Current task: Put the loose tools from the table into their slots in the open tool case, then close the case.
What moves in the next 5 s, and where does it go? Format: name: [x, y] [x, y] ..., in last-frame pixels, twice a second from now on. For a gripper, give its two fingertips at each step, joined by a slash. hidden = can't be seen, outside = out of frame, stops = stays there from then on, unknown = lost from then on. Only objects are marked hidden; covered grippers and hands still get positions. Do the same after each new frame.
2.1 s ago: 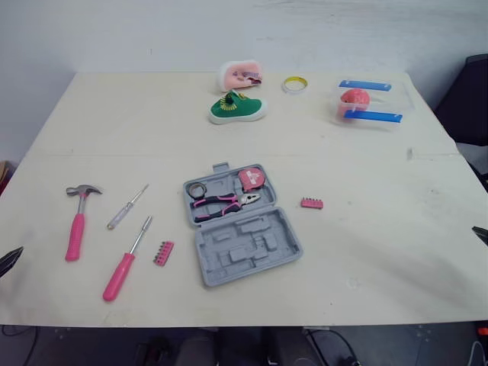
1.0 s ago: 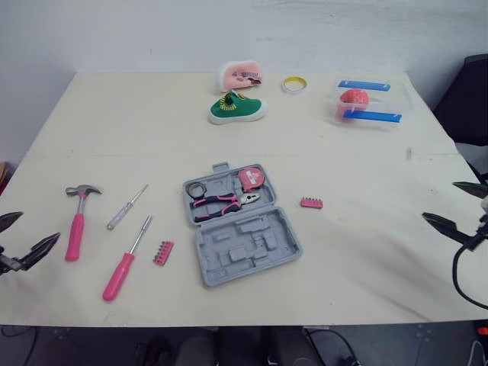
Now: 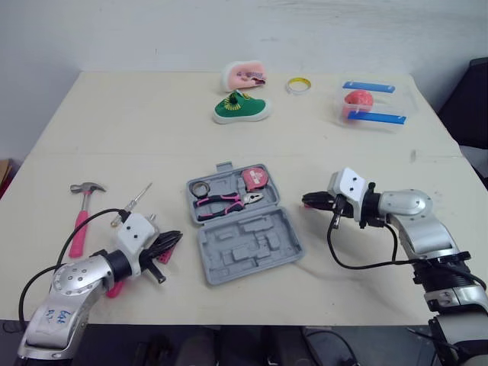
grey tool case: [244, 223] [243, 224] [248, 224] [251, 233] stops
clear tester screwdriver: [130, 207] [129, 207] [135, 204] [133, 205] [133, 206] [132, 206] [131, 207] [131, 206] [134, 205] [137, 201] [162, 193]
left gripper: [180, 231]/[183, 234] [196, 223]/[199, 225] [206, 219]/[208, 221] [190, 219]/[192, 223] [84, 211]/[91, 224] [6, 203]/[19, 223] [38, 195]/[63, 214] [80, 194]/[110, 211] [120, 200]/[139, 212] [133, 199]/[139, 203] [159, 191]/[162, 197]
right gripper: [301, 201]/[303, 196] [287, 205]/[288, 201] [282, 211]/[284, 209] [303, 228]/[308, 223] [368, 229]/[386, 212] [414, 227]/[443, 199] [386, 217]/[412, 184] [353, 216]/[375, 176] [328, 226]/[345, 178] [324, 232]/[340, 185] [328, 242]/[342, 196]

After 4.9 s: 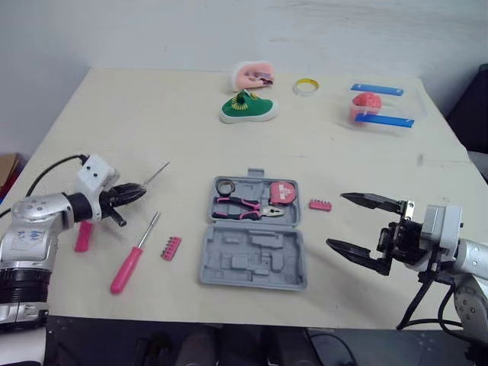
clear tester screwdriver: [143, 187] [235, 218] [239, 225] [241, 234] stops
left gripper: [143, 185]/[146, 191] [225, 216]/[226, 225] [234, 222]/[236, 230] [235, 231]/[238, 240] [237, 230]/[239, 243] [238, 228]/[241, 247] [241, 227]/[244, 244] [246, 227]/[248, 234] [248, 227]/[250, 230] [227, 217]/[231, 225] [192, 200]/[201, 217]
right gripper: [326, 241]/[341, 194] [336, 249]/[349, 203] [334, 253]/[347, 209] [334, 262]/[346, 217] [337, 269]/[348, 225] [340, 277]/[350, 233] [341, 280]/[352, 236] [340, 275]/[352, 232] [340, 274]/[352, 232] [351, 271]/[364, 229] [370, 263]/[384, 221]

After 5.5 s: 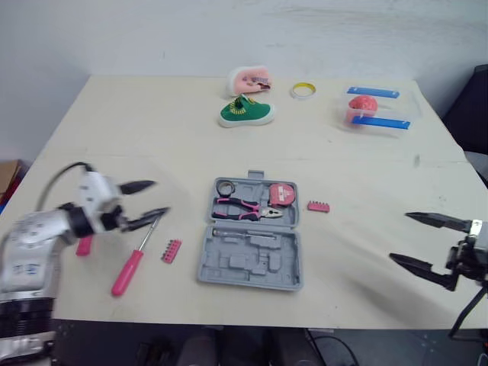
pink-handled hammer: [89, 217] [90, 215] [82, 219] [84, 217] [88, 215] [91, 216] [106, 221] [170, 225] [233, 229] [248, 238] [249, 247]
left gripper: [156, 182]/[170, 208] [45, 197]/[58, 218] [13, 209]/[45, 230] [52, 214]/[89, 226] [73, 214]/[109, 214] [83, 214]/[109, 215] [99, 221]/[112, 223] [161, 222]/[168, 230] [223, 223]/[224, 238] [239, 231]/[240, 246] [239, 240]/[242, 254]
right gripper: [389, 255]/[404, 213] [420, 250]/[442, 212] [407, 236]/[427, 199] [350, 224]/[364, 182] [315, 230]/[325, 182] [313, 241]/[323, 193] [323, 251]/[332, 204] [332, 253]/[344, 207] [342, 255]/[355, 209] [343, 270]/[356, 224] [342, 281]/[355, 235]

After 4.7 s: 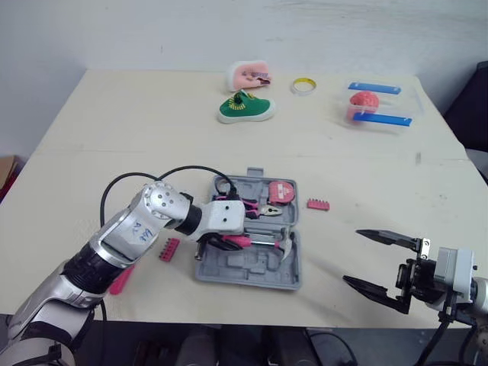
grey tool case: [250, 232] [251, 232] [251, 232] [251, 232] [252, 233] [252, 233] [254, 234] [256, 238] [258, 239] [255, 238] [252, 237]
clear tester screwdriver: [241, 233] [242, 233] [242, 233] [242, 233] [243, 233] [243, 233] [245, 235] [247, 237] [249, 239] [245, 238] [242, 237]
pink-handled hammer: [249, 242] [250, 246] [250, 246] [249, 246] [250, 246] [250, 246] [252, 248] [254, 251] [255, 254] [253, 253] [249, 253]
left gripper: [240, 236]/[242, 249] [242, 240]/[244, 253] [248, 230]/[249, 248] [253, 208]/[251, 238] [254, 231]/[253, 235] [255, 243]/[255, 246] [258, 245]/[258, 249] [262, 248]/[261, 252] [259, 238]/[257, 242] [163, 228]/[176, 238] [54, 220]/[85, 237]
right gripper: [342, 278]/[355, 231] [342, 281]/[355, 235] [342, 282]/[355, 236] [342, 284]/[355, 237] [340, 278]/[352, 233] [333, 271]/[346, 228] [329, 267]/[342, 224] [326, 266]/[340, 222] [325, 267]/[338, 222] [366, 271]/[384, 233] [414, 277]/[437, 245]

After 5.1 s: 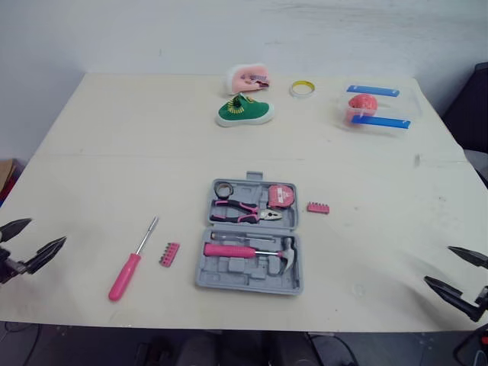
pink bit holder: [169, 255] [168, 255] [169, 255] [172, 253] [174, 252] [175, 252] [192, 235] [204, 241] [214, 253] [222, 262] [224, 262]
left gripper: [32, 219]/[66, 236] [24, 224]/[63, 240] [125, 217]/[159, 239] [164, 252]/[194, 268] [167, 251]/[189, 261] [171, 250]/[184, 254] [190, 231]/[198, 242] [202, 236]/[208, 249] [211, 248]/[215, 260] [219, 256]/[221, 269] [221, 247]/[222, 266]
right gripper: [424, 278]/[448, 247] [417, 263]/[443, 233] [343, 253]/[357, 213] [320, 249]/[333, 205] [316, 259]/[327, 212] [312, 269]/[321, 220] [317, 269]/[325, 221] [320, 272]/[328, 223] [321, 276]/[329, 227] [321, 280]/[329, 230] [317, 282]/[323, 231]

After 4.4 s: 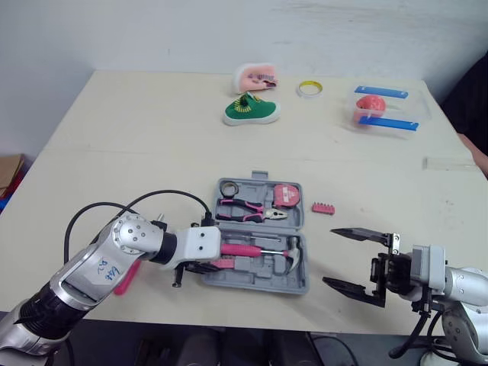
left gripper: [218, 258]/[220, 269] [220, 249]/[221, 266] [219, 236]/[219, 256] [217, 235]/[216, 248] [220, 255]/[220, 259] [205, 248]/[208, 255] [162, 219]/[172, 234] [110, 200]/[130, 219] [22, 219]/[59, 233] [94, 185]/[121, 212] [160, 192]/[173, 231]
right gripper: [322, 279]/[330, 230] [318, 281]/[324, 231] [318, 283]/[322, 233] [321, 284]/[325, 235] [321, 285]/[327, 237] [332, 280]/[342, 234] [359, 265]/[376, 225] [392, 252]/[417, 220] [453, 250]/[486, 235] [378, 210]/[406, 185] [342, 215]/[357, 188]

